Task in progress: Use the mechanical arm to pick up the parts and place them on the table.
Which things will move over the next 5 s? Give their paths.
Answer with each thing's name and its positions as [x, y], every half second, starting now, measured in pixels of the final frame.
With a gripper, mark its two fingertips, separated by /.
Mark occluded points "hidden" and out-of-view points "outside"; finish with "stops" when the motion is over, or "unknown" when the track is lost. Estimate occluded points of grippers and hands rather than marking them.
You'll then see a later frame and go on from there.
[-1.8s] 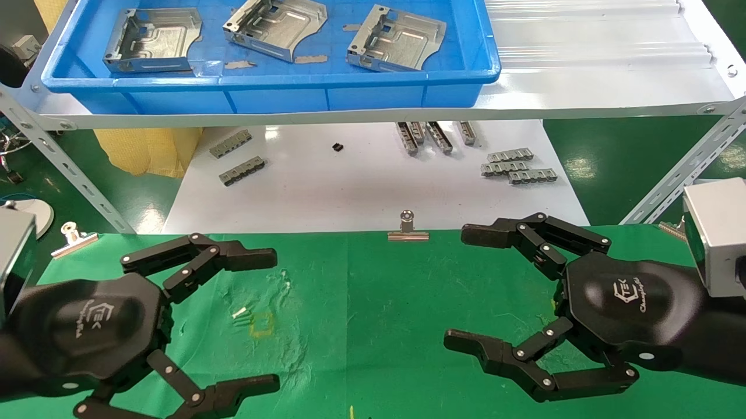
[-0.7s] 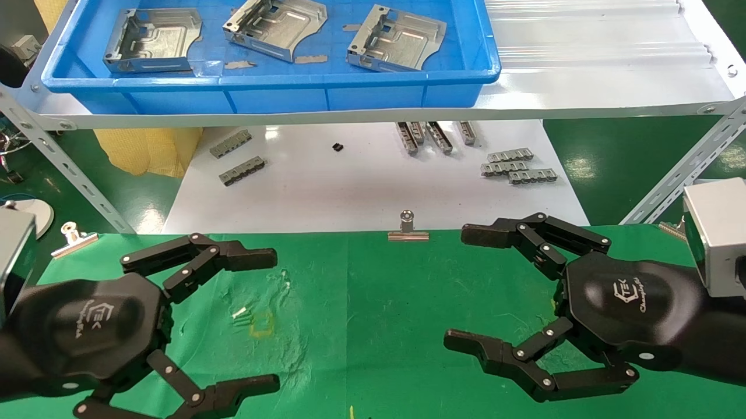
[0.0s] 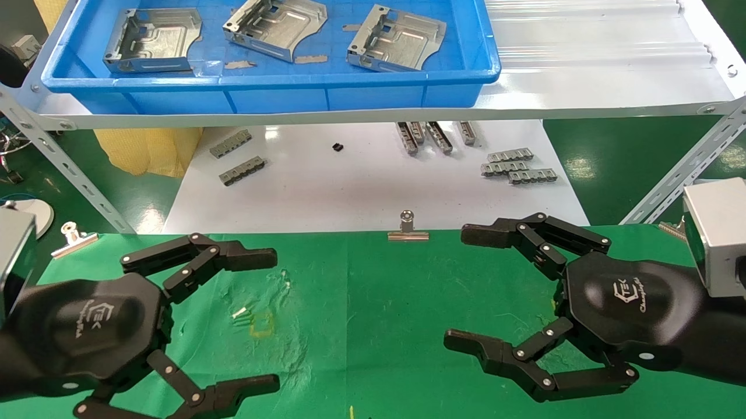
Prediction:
robot's left gripper: [280, 360]/[276, 259] [280, 360]/[276, 259] [280, 360]/[276, 259] [280, 360]/[276, 259] [280, 360]/[276, 259] [293, 263]/[281, 174] [298, 4]/outside outside [276, 6]/outside [268, 3]/outside outside
robot's right gripper: [491, 325]/[496, 243] [491, 324]/[495, 243] [484, 315]/[489, 249] [476, 295]/[479, 262] [474, 281]/[475, 273] [474, 279]/[475, 275] [474, 279]/[475, 275] [474, 279]/[475, 275] [474, 286]/[476, 269] [479, 304]/[483, 255] [488, 320]/[493, 245]

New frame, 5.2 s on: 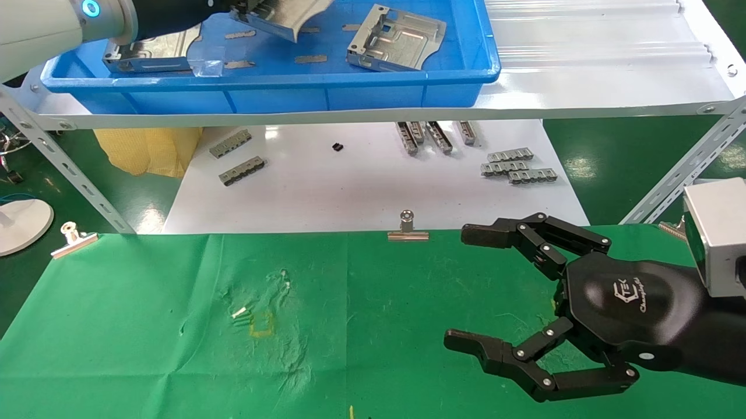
silver metal bracket: [282, 7] [270, 51] [259, 95] [247, 188] [242, 296] [252, 313] [258, 319] [254, 320] stops
robot's left gripper: outside outside [276, 16]/[272, 6] [261, 159]/[259, 149] [263, 265]/[264, 257] [274, 277]/[274, 270] [272, 294]/[273, 286] [275, 290]/[276, 279] [274, 279]/[271, 250] [277, 283]/[269, 236] [284, 279]/[272, 223]

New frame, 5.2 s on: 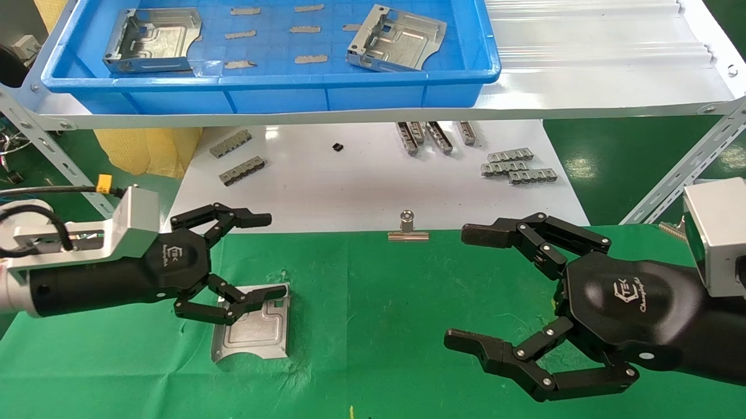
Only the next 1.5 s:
robot's left gripper: [285, 279]/[272, 221] [284, 290]/[272, 222] [281, 338]/[274, 247] [280, 379]/[278, 270]

